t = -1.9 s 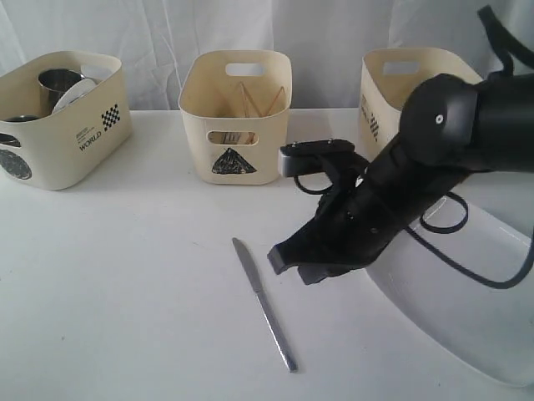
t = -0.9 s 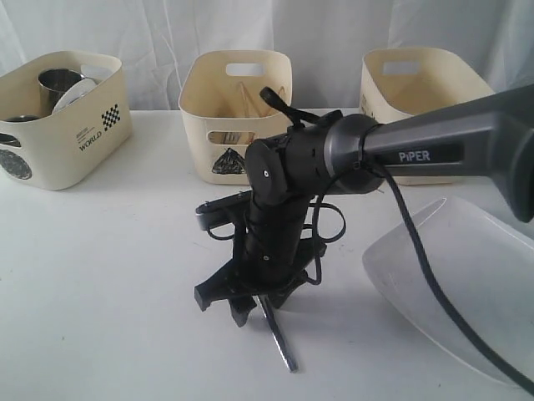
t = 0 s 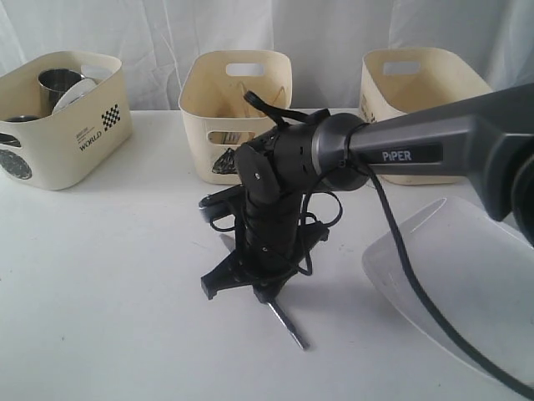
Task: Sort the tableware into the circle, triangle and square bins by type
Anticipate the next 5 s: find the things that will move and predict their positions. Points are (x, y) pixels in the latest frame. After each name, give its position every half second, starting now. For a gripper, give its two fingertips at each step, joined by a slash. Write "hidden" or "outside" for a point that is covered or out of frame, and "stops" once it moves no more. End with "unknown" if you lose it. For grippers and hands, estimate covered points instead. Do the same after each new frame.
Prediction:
silver table knife: (264, 292) (262, 191) (260, 90) hidden hidden hidden hidden hidden hidden hidden hidden
robot's right gripper: (266, 297)/(274, 293) (268, 266)/(275, 261) (272, 102)/(277, 106) (255, 31)/(258, 36) (246, 51)/(252, 55) (242, 63)/(246, 66) (387, 76)/(387, 76) outside outside outside outside

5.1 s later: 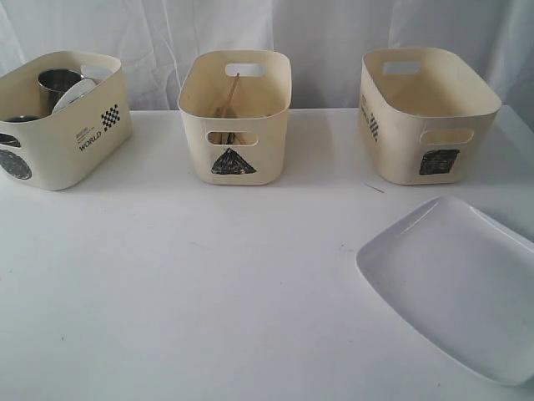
white square plate: (464, 287) (444, 291) (435, 289) (434, 267) (426, 220) (416, 169) (424, 42) (460, 7) (454, 47) (456, 80) (456, 84)
robot's right gripper: outside outside (521, 282)/(530, 291) (519, 266)/(520, 268) outside (528, 166)/(530, 168) outside outside outside (502, 22)/(523, 20) outside

